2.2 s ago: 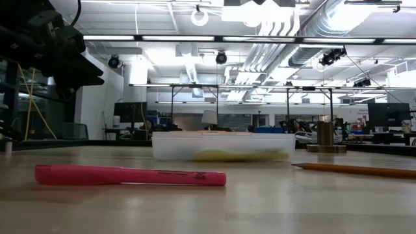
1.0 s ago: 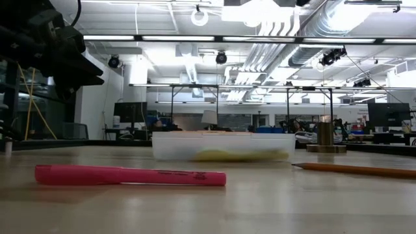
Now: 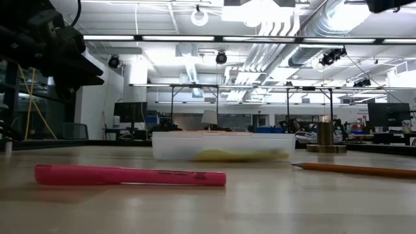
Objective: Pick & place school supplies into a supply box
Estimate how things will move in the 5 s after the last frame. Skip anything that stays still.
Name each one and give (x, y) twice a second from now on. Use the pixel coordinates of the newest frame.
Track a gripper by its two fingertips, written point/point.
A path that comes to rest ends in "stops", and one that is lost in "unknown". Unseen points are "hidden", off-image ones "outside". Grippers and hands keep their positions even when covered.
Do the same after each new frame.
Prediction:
orange pencil: (380, 172) (380, 172) (380, 172) (380, 172) (380, 172) (380, 172) (380, 172) (380, 171) (381, 171) (384, 170) (390, 169)
robot's right gripper: outside/(376, 3) (388, 43)/(394, 56) (388, 76)/(392, 87) (396, 129)/(397, 136) (403, 173)/(400, 174) (392, 185)/(389, 184) (403, 206)/(401, 203) (405, 205)/(405, 204) (405, 201)/(405, 201) (398, 189)/(398, 189) (403, 179)/(403, 179)

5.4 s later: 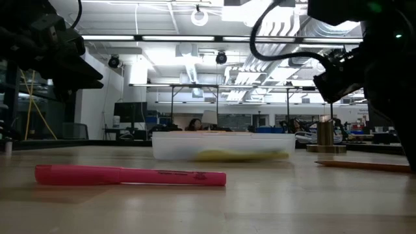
orange pencil: (395, 168) (402, 135) (407, 108) (408, 97) (371, 71) (301, 22) hidden hidden hidden hidden hidden
robot's right gripper: outside outside outside outside (391, 89)/(391, 89) (272, 1)/(272, 1) outside outside outside outside outside

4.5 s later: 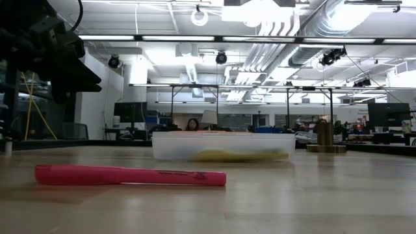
orange pencil: hidden hidden hidden hidden hidden (234, 19) (233, 28) (231, 42) (225, 56) (213, 68) (211, 85)
robot's right gripper: outside outside outside outside outside outside (218, 34)/(218, 34) (219, 52)/(219, 52) (226, 41)/(226, 41) (209, 57)/(209, 57) (216, 92)/(216, 92)

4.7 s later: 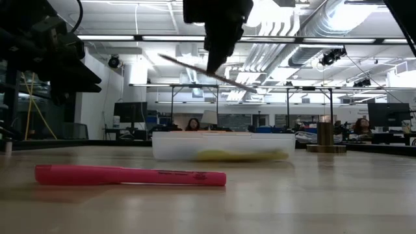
orange pencil: (208, 73) (213, 92) (206, 101) (217, 120) (216, 132) (218, 139) (223, 146) (228, 151) stops
robot's right gripper: (209, 73)/(209, 73) (214, 92)/(214, 92) (210, 102)/(210, 102) (220, 120)/(220, 120) (220, 130)/(220, 130) (217, 131)/(217, 131) (232, 149)/(232, 149) (228, 149)/(228, 149) (232, 142)/(230, 143) (231, 115)/(229, 115) (229, 80)/(228, 81)

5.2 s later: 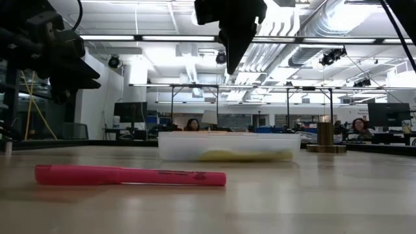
robot's left gripper: (100, 88)/(98, 77) (99, 87)/(98, 77) (99, 87)/(98, 77) (106, 65)/(102, 52) (112, 58)/(109, 45) (129, 47)/(125, 35) (143, 41)/(140, 27) (138, 45)/(134, 29) (127, 27)/(120, 3) (149, 38)/(149, 12) (144, 61)/(146, 38)
robot's right gripper: (232, 73)/(230, 74) (233, 73)/(232, 74) (247, 55)/(246, 57) (262, 17)/(261, 21) outside outside (312, 13)/(312, 18) (311, 32)/(311, 38) (311, 47)/(309, 53) (332, 35)/(326, 44) (360, 31)/(352, 40)

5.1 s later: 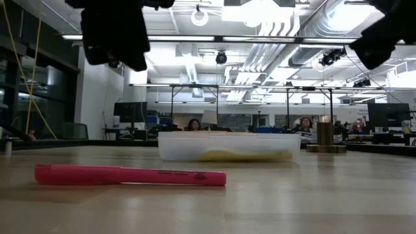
pink highlighter: (130, 175) (130, 175) (130, 175) (130, 175) (130, 175) (130, 175) (127, 175) (133, 153) (159, 99) (185, 44) (182, 36)
robot's left gripper: (144, 68)/(146, 45) (125, 90)/(127, 69) (121, 108)/(122, 87) (133, 136)/(130, 124) (129, 149)/(123, 141) (135, 182)/(132, 179) (132, 191)/(128, 193) (131, 197)/(130, 198) (172, 134)/(173, 132) (191, 52)/(193, 50) (185, 41)/(186, 39)
robot's right gripper: (361, 34)/(352, 43) (358, 52)/(349, 61) (359, 59)/(350, 67) (359, 64)/(351, 72) (361, 66)/(352, 75) (364, 68)/(354, 76) (365, 71)/(355, 79) (365, 71)/(355, 80) (367, 78)/(357, 86) stops

